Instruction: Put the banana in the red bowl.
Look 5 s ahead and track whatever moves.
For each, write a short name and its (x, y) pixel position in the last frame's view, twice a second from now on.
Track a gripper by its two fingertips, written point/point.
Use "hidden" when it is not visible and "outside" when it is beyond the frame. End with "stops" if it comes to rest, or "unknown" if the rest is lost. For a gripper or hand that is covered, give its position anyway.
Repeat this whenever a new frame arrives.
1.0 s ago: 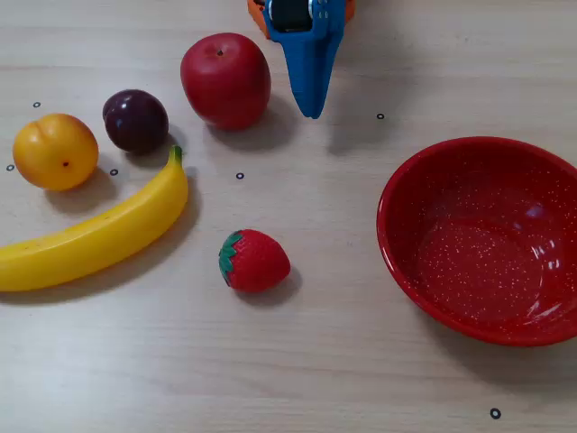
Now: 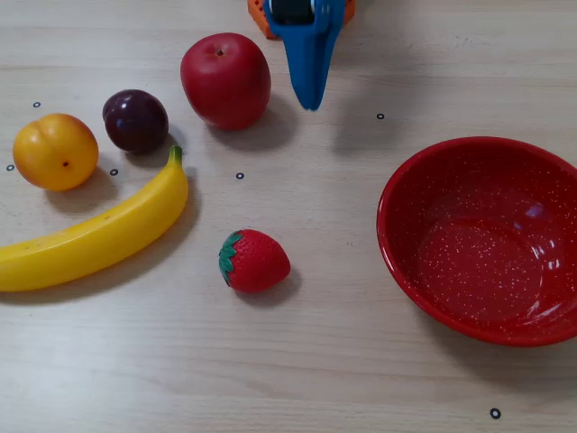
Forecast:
yellow banana: (90, 241) (90, 241) (90, 241) (90, 241) (90, 241) (90, 241) (98, 206) (106, 171) (114, 136) (389, 107) (464, 160)
dark purple plum: (135, 121) (135, 121) (135, 121) (135, 121) (135, 121) (135, 121) (121, 108) (107, 96) (93, 83) (80, 83) (83, 84)
blue robot gripper: (315, 109)/(307, 108) (286, 88)/(279, 87) (151, 148)/(146, 141) (109, 219)/(98, 170) (115, 252)/(96, 188) (134, 277)/(105, 204) (131, 248)/(113, 175) (127, 219)/(121, 146) (124, 189)/(129, 117) (451, 143)/(398, 83) (520, 190)/(454, 137)

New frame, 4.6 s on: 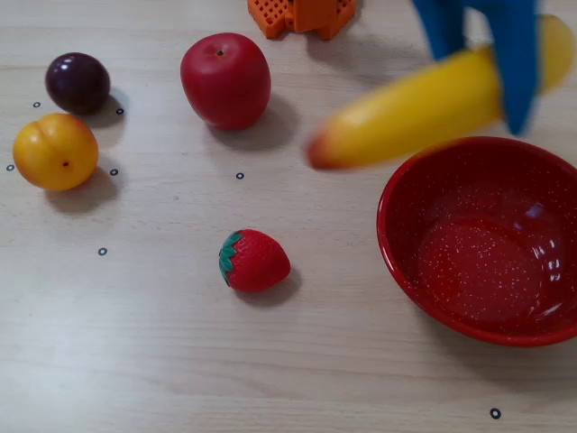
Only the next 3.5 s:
yellow banana: (444, 101) (469, 175) (495, 248) (492, 245) (491, 242) stops
dark purple plum: (78, 83) (84, 84) (91, 85) stops
blue robot gripper: (517, 133)/(452, 77) (521, 204)/(454, 152) (526, 275)/(457, 226) (466, 156)/(436, 137) (404, 85)/(397, 83) (336, 86)/(329, 84) (296, 95)/(289, 93) (298, 112)/(289, 111)

